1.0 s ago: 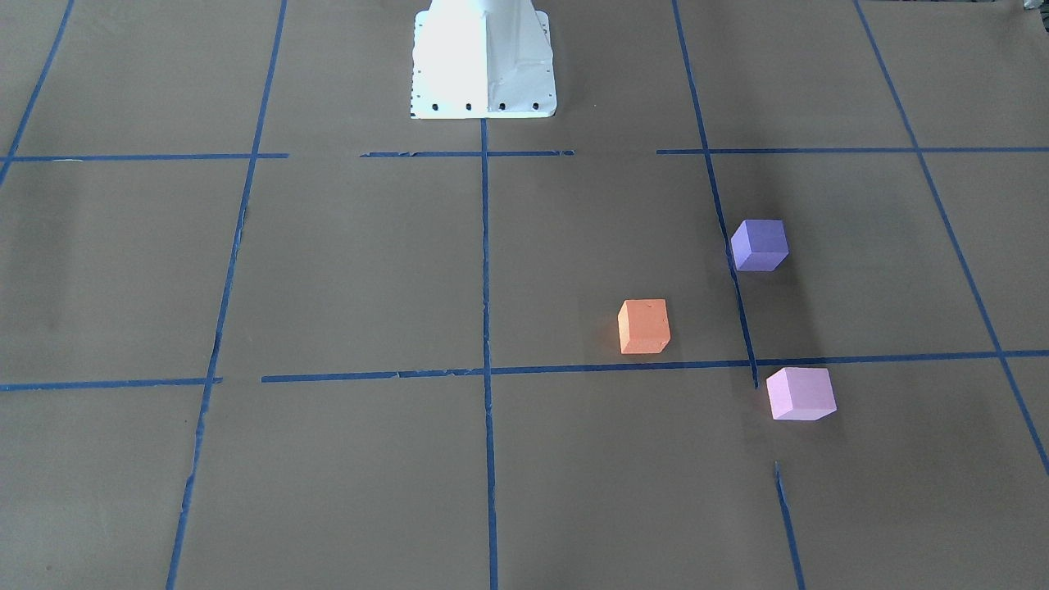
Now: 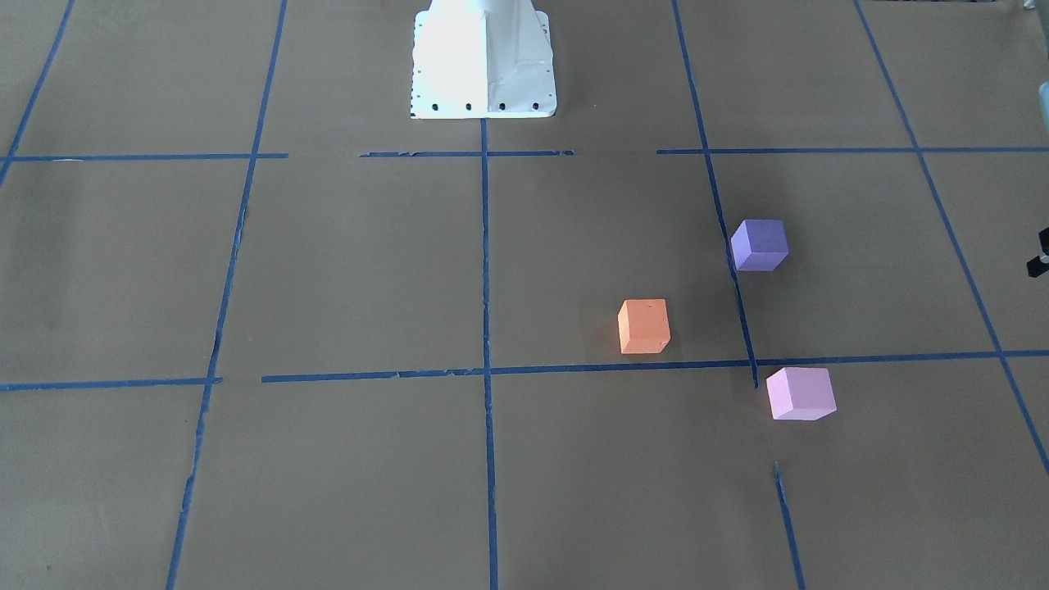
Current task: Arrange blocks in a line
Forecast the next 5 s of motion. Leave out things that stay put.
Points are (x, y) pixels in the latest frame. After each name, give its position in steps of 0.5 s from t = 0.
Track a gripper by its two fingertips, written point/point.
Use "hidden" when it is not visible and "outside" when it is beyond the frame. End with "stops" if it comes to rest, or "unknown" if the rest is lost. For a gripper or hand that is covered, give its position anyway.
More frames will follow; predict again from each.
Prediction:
orange cube: (644, 326) (644, 327) (644, 328) (647, 330) (665, 334) (684, 338) (720, 332) (770, 320) (777, 317) stops
black robot gripper: outside outside outside (621, 323)/(673, 335) (640, 326)/(692, 339) (659, 330)/(710, 344) (697, 325)/(747, 340) (748, 315)/(799, 329) outside outside outside

